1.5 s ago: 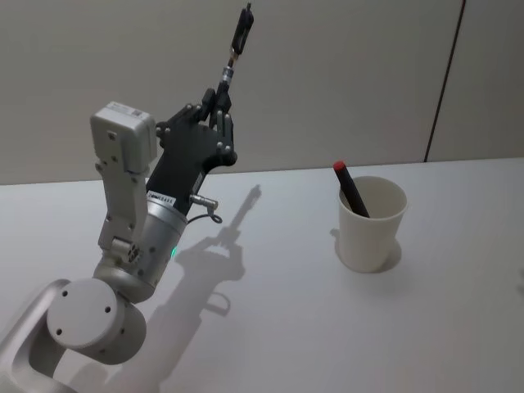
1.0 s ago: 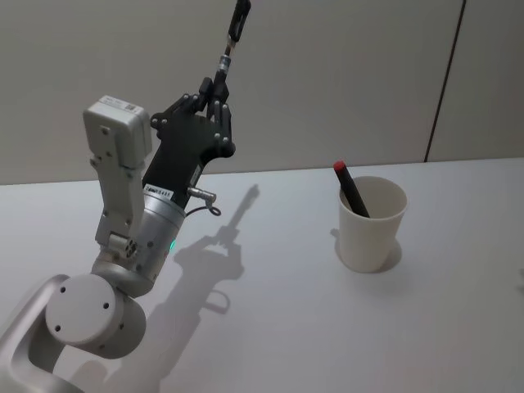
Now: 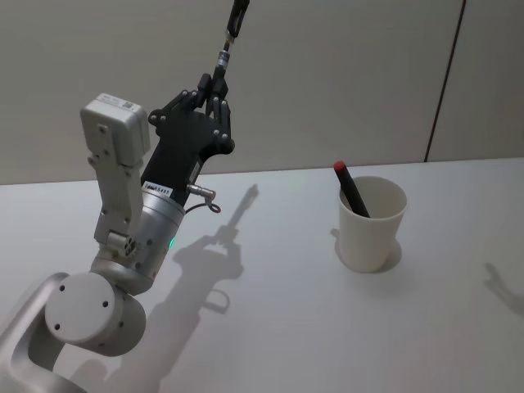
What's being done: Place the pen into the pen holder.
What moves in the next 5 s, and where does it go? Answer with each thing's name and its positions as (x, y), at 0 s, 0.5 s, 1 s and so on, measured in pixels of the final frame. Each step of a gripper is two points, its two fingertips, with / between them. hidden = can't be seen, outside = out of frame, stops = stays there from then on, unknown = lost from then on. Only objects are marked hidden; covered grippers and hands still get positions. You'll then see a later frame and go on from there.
black ballpoint pen: (225, 52) (231, 52) (237, 51) (254, 51) (268, 52) (272, 53) stops
robot's left gripper: (211, 82)/(220, 85) (211, 82)/(220, 84) (215, 82)/(224, 84) (237, 79)/(246, 83) (248, 79)/(257, 84) (251, 80)/(260, 85) stops
robot's right gripper: outside (473, 52)/outside (444, 28)/(503, 19) (433, 29)/(488, 25) (404, 33)/(452, 37) (392, 32)/(438, 38) (342, 14)/(387, 25) (305, 17)/(351, 34) (283, 18)/(326, 42) (267, 18)/(310, 44) (273, 15)/(316, 41)

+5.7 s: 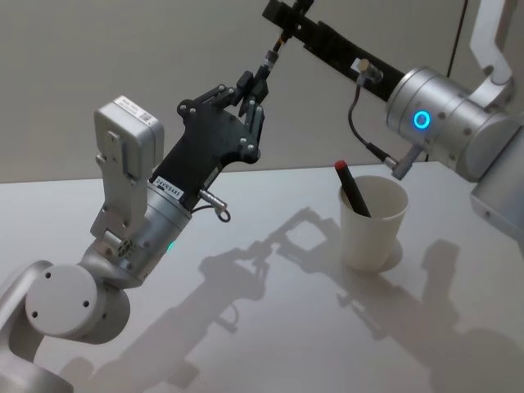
black ballpoint pen: (273, 54) (273, 54) (273, 54) (274, 54) (274, 54) (275, 54) (278, 53) (301, 37) (357, 12) (405, 4) (427, 13)
robot's left gripper: (252, 81)/(261, 85) (252, 81)/(261, 85) (252, 80)/(261, 85) (252, 81)/(261, 85) (252, 81)/(261, 85) (252, 80)/(261, 85) (241, 69)/(277, 90) (228, 64)/(289, 98) stops
robot's right gripper: (271, 6)/(313, 35) (267, 6)/(308, 35) (268, 7)/(301, 31) (278, 15)/(292, 24) (283, 18)/(290, 22) (284, 18)/(290, 22) (284, 18)/(290, 23) (307, 4)/(313, 8) outside outside outside

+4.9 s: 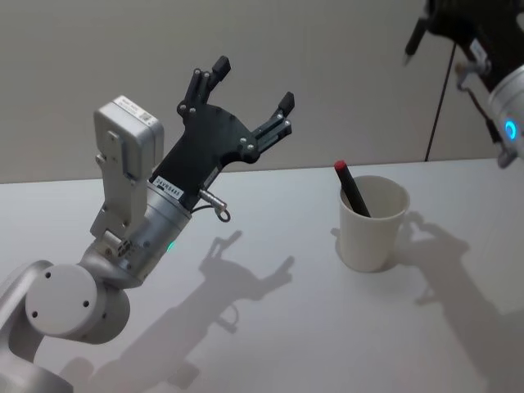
black ballpoint pen: (429, 5) (420, 47) (402, 93) (377, 122) (372, 146) (368, 180) (364, 204) (362, 207) stops
robot's left gripper: (228, 64)/(289, 98) (228, 64)/(289, 98) (228, 64)/(289, 98) (228, 64)/(289, 98) (228, 64)/(289, 98) (228, 64)/(289, 98) (228, 64)/(289, 98) (228, 64)/(289, 98) (228, 64)/(289, 98) (229, 65)/(289, 100) (226, 104)/(282, 133)
robot's right gripper: outside (417, 21)/(428, 19) (397, 71)/(407, 69) (373, 100)/(381, 98) (364, 124)/(372, 122) (368, 139)/(377, 137) (359, 145)/(386, 138) (353, 137)/(406, 124) (421, 92)/(486, 84) (459, 78)/outside (432, 121)/(495, 111)

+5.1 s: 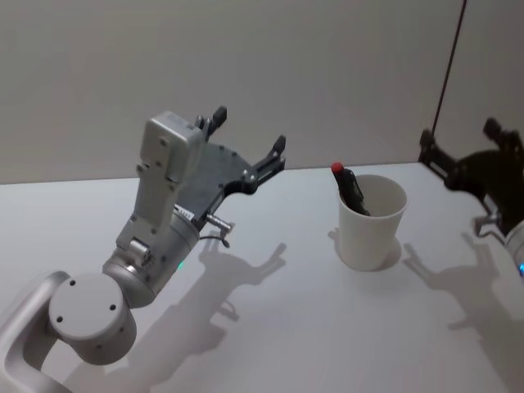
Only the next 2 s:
robot's left gripper: (225, 113)/(280, 142) (217, 138)/(270, 164) stops
robot's right gripper: (425, 135)/(486, 123) (404, 180)/(459, 163) stops

